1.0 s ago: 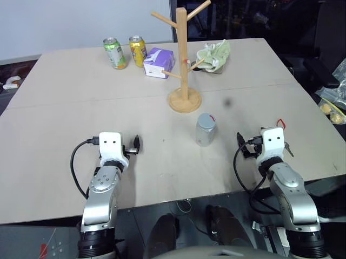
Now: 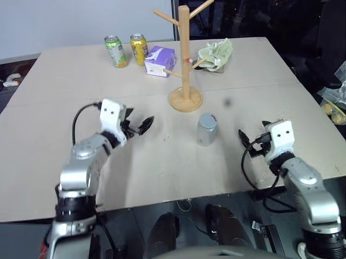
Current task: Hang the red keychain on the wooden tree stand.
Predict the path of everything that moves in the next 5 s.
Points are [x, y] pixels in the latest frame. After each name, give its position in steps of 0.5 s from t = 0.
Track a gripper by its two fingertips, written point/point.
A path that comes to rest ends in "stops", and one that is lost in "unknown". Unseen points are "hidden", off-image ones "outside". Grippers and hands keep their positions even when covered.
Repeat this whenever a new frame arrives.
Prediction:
clear jar with gray lid: [207, 129] [204, 129] [204, 129] [206, 129] [207, 129] [207, 128] [193, 126] [86, 72] [75, 89] [68, 100] [66, 101]
left gripper: [134, 108]/[154, 115] [171, 105]/[181, 125] [190, 124]/[199, 145] [197, 120]/[209, 140] [200, 117]/[214, 136] [203, 117]/[215, 131] [190, 114]/[202, 126] [69, 67]/[92, 65] [60, 83]/[80, 81] [63, 93]/[81, 93] [105, 86]/[122, 95]
right gripper: [239, 129]/[262, 121] [233, 137]/[249, 119] [227, 140]/[244, 119] [224, 143]/[242, 121] [225, 144]/[243, 122] [227, 142]/[245, 121] [226, 140]/[245, 119] [208, 129]/[224, 107] [205, 129]/[221, 107] [208, 128]/[225, 108] [230, 129]/[254, 115]

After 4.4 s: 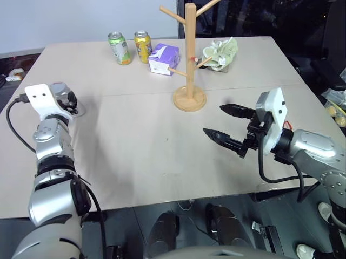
clear jar with gray lid: [68, 100] [66, 101] [64, 102] [62, 104] [62, 104] [62, 104] [60, 105] [59, 106] [58, 106] [57, 106] [56, 106]
red keychain with keys: [291, 139] [289, 138] [288, 138] [286, 137] [285, 137] [285, 137] [267, 122] [235, 98] [209, 76] [193, 68] [190, 72]
left gripper: [54, 94]/[72, 92] [97, 88]/[114, 94] [140, 81]/[155, 96] [188, 90]/[198, 113] [208, 99]/[214, 125] [212, 102]/[217, 127] [199, 97]/[207, 120] [178, 90]/[190, 108] [160, 81]/[176, 93] [155, 74]/[174, 84] [159, 74]/[178, 84]
right gripper: [203, 128]/[220, 107] [226, 129]/[248, 113] [248, 129]/[276, 120] [264, 137]/[297, 131] [269, 135]/[296, 132] [271, 132]/[293, 131] [259, 118]/[271, 117] [235, 97]/[241, 95] [210, 76]/[214, 74] [193, 69]/[197, 66] [192, 75]/[196, 73]

